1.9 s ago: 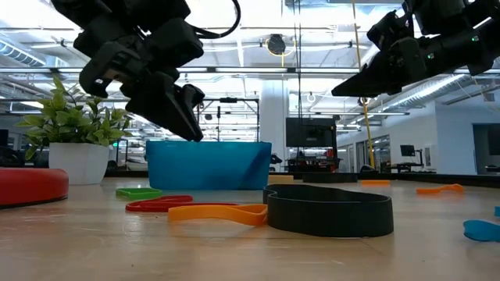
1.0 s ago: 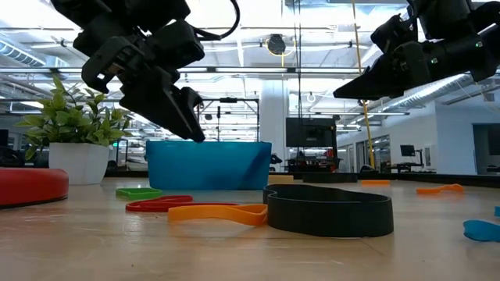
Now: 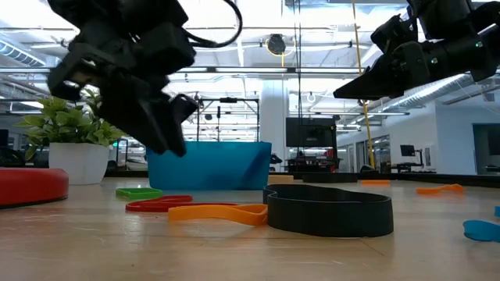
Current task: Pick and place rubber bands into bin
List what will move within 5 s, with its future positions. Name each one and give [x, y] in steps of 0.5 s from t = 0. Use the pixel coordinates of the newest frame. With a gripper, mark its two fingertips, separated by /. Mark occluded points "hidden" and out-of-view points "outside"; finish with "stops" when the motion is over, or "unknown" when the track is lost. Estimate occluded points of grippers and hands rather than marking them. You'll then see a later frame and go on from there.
green rubber band: [138, 193] [140, 192] [149, 190] [146, 194] [146, 194] [146, 194] [146, 194] [148, 194] [149, 191] [155, 178] [160, 166]
robot's left gripper: [183, 156]/[164, 154] [178, 193]/[162, 195] [169, 197]/[157, 198] [157, 195]/[145, 196] [155, 195]/[143, 197] [162, 193]/[150, 195] [160, 193]/[152, 194] [159, 192]/[158, 193] [159, 192]/[158, 192] [159, 192]/[159, 192] [166, 174]/[166, 174]

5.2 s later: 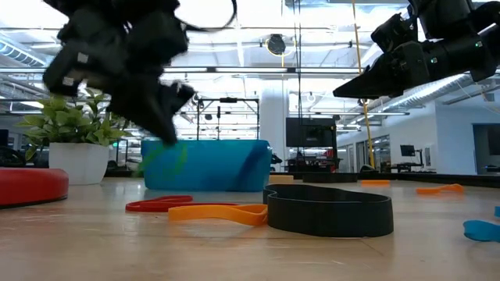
green rubber band: [162, 161] [197, 115] [203, 131] [202, 150] [202, 150] hidden hidden hidden hidden hidden hidden
robot's left gripper: [175, 140]/[175, 140] [208, 91]/[208, 91] [209, 125]/[209, 125] [209, 136]/[209, 136] [212, 133]/[210, 135] [212, 133]/[211, 135] [215, 113]/[205, 110] [193, 153]/[181, 152] [189, 196]/[175, 198] [183, 199]/[168, 203] [169, 204]/[168, 205]

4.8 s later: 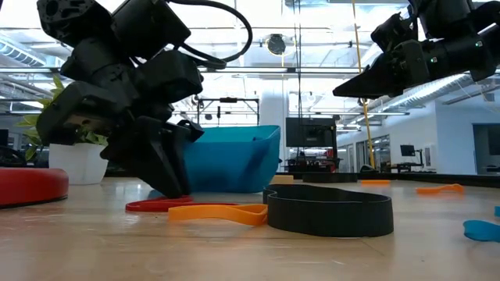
red rubber band: [175, 205] [178, 191] [187, 171] [215, 126] [209, 104] [201, 138] hidden hidden hidden hidden hidden
blue plastic bin: [212, 160] [208, 163] [204, 165] stops
robot's left gripper: [174, 203]/[165, 205] [175, 191]/[175, 191] [200, 115]/[200, 115] [222, 54]/[222, 54] [217, 56]/[217, 56] [215, 112]/[215, 112] [214, 135]/[213, 136] [220, 129]/[219, 129] [225, 119]/[224, 120] [230, 113]/[228, 109] [221, 89]/[203, 81]

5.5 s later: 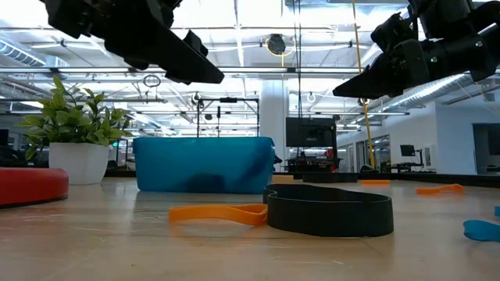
orange rubber band: [220, 214] [220, 214] [220, 213] [221, 212] [221, 213] [220, 212] [228, 124] [225, 123] hidden hidden hidden
robot's left gripper: [223, 78]/[203, 67] [245, 113]/[220, 101] [240, 160]/[205, 150] [235, 213]/[202, 211] [219, 219]/[208, 219] [212, 210]/[211, 210] [227, 106]/[227, 106] [231, 108]/[231, 108] [224, 151]/[224, 152] [234, 151]/[233, 152] [238, 135]/[234, 136]

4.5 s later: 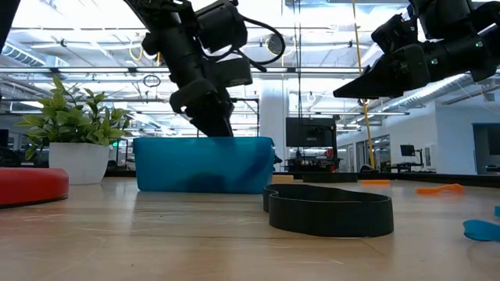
wide black rubber band: [328, 211] [328, 211] [328, 211] [328, 211] [328, 211] [328, 211] [328, 211] [328, 211] [328, 210] [327, 208] [325, 198]
robot's left gripper: [234, 151]/[233, 152] [238, 135]/[234, 136] [222, 97]/[217, 94] [200, 69]/[196, 64] [184, 35]/[179, 27] [185, 46]/[182, 40] stops
robot's right gripper: [336, 92]/[334, 93] [335, 88]/[333, 90] [334, 85]/[333, 90] [329, 70]/[328, 75] [317, 40]/[316, 45] [305, 106]/[299, 109] [299, 160]/[294, 162] [297, 185]/[292, 185] [302, 187]/[296, 188] [302, 189]/[300, 189] [294, 176]/[294, 176]

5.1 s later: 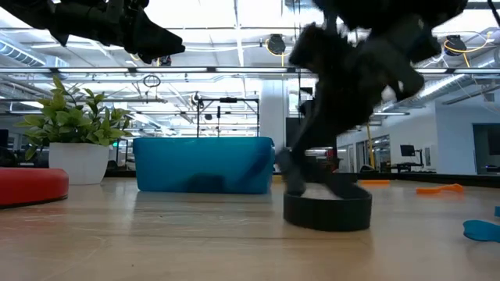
wide black rubber band: [324, 194] [272, 60] [247, 89] [231, 135] [228, 146] hidden hidden hidden hidden hidden hidden
robot's right gripper: [292, 154]/[292, 154] [262, 25]/[262, 25] [238, 45]/[238, 45] [229, 113]/[229, 113] [231, 124]/[231, 124] [231, 124]/[231, 124] [248, 102]/[250, 101] [285, 125]/[286, 124] [287, 170]/[288, 168] [286, 182]/[287, 180] [284, 181]/[285, 179]

